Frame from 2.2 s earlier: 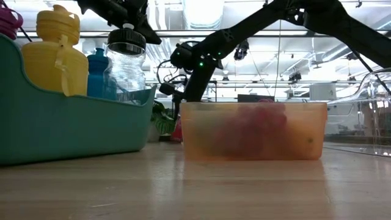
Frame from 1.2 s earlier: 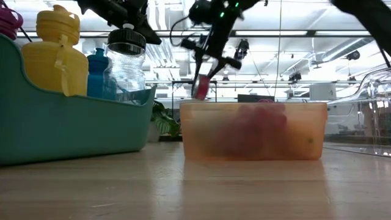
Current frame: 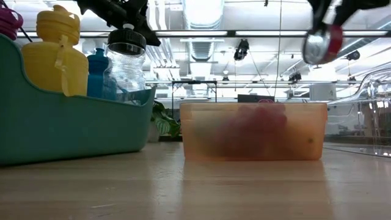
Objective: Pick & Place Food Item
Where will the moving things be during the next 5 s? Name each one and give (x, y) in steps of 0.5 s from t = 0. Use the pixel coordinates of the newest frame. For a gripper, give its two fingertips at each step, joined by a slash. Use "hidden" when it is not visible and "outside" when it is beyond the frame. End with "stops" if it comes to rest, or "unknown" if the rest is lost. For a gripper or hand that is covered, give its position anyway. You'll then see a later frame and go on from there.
red soda can: (323, 45) (354, 81) (362, 107) (364, 121) (364, 124) (362, 125) (358, 125) stops
robot's right gripper: (318, 37)/(330, 40) (343, 73)/(357, 76) (352, 101)/(368, 103) (353, 118)/(370, 121) (350, 118)/(375, 122) (342, 115)/(375, 120) (326, 93)/(357, 103) (298, 51)/(317, 65) (274, 36)/(291, 46) (245, 59)/(262, 66) (238, 91)/(256, 94)

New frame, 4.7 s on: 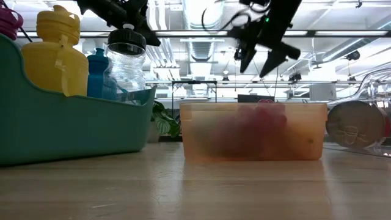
robot's left gripper: (160, 41)/(160, 40) (160, 41)/(160, 40) (161, 39)/(162, 38) (173, 57)/(173, 56) (187, 75)/(187, 74) (207, 81)/(207, 80) (214, 79)/(215, 78) (213, 83)/(213, 82) (213, 83)/(213, 82) (212, 82)/(213, 81) (213, 79)/(214, 78)
robot's right gripper: (242, 74)/(260, 78) (239, 94)/(257, 96) (239, 97)/(259, 101) (231, 101)/(250, 106) (235, 100)/(248, 103) (239, 101)/(246, 102) (245, 102)/(248, 102) (254, 103)/(256, 103) (246, 103)/(251, 102) (243, 103)/(250, 101) (238, 102)/(240, 100)

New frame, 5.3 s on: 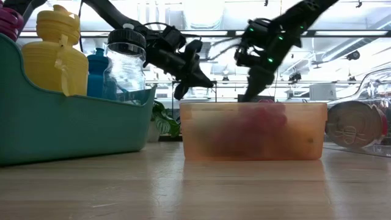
robot's left gripper: (212, 82)/(213, 81) (215, 87)/(215, 87) (220, 96)/(220, 96) (225, 111)/(225, 111) (226, 103)/(226, 103) (226, 100)/(226, 100) (231, 115)/(231, 115) (229, 117)/(229, 117) (227, 119)/(227, 119) (226, 124)/(226, 124) (224, 126)/(224, 126)
robot's right gripper: (243, 103)/(244, 103) (254, 111)/(255, 111) (256, 125)/(256, 124) (254, 124)/(255, 124) stops

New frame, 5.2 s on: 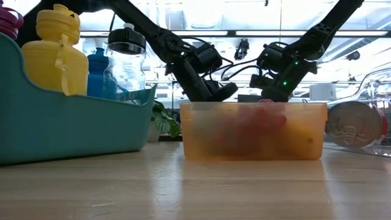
robot's left gripper: (220, 128)/(220, 128) (219, 129)/(219, 129) (219, 129)/(219, 129) (218, 130)/(218, 130) (218, 124)/(218, 124) (201, 121)/(201, 121) (198, 133)/(198, 133) (204, 130)/(204, 130) (203, 131)/(203, 131) (202, 137)/(202, 137) (208, 133)/(208, 133)
robot's right gripper: (252, 124)/(253, 124) (252, 139)/(252, 139) (245, 143)/(243, 141) (240, 140)/(238, 138) (234, 136)/(233, 134) (235, 138)/(234, 137) (234, 137)/(233, 136) (231, 136)/(230, 134) (227, 132)/(226, 131) (222, 122)/(221, 121) (212, 112)/(212, 111)

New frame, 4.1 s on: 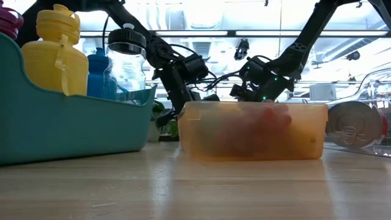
robot's left gripper: (203, 133)/(203, 133) (202, 136)/(202, 136) (208, 133)/(208, 133) (206, 134)/(206, 134) (205, 133)/(205, 133) (200, 122)/(200, 122) (195, 77)/(195, 77) (168, 31)/(168, 31) (150, 21)/(150, 21) (146, 25)/(146, 25) (143, 39)/(143, 39)
robot's right gripper: (227, 131)/(226, 130) (220, 120)/(219, 118) (212, 113)/(211, 113) (211, 114)/(210, 114) (210, 112)/(210, 111) (210, 100)/(210, 100) (222, 85)/(223, 85) (233, 90)/(233, 89) (237, 91)/(231, 87) (228, 92)/(219, 88) (227, 91)/(218, 87)

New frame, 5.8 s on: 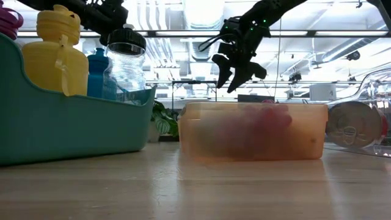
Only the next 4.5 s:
robot's left gripper: (143, 40)/(143, 40) (143, 40)/(143, 40) (143, 40)/(143, 40) (142, 42)/(142, 42) (142, 42)/(142, 42) (141, 46)/(141, 46) (141, 46)/(141, 46) (140, 47)/(140, 47) (138, 51)/(138, 51) (136, 54)/(136, 54)
robot's right gripper: (227, 91)/(218, 87) (227, 91)/(218, 87) (224, 92)/(214, 89) (224, 98)/(213, 94) (222, 98)/(211, 93) (226, 101)/(209, 93) (228, 112)/(211, 103) (228, 120)/(211, 109) (230, 128)/(213, 116) (231, 129)/(217, 121)

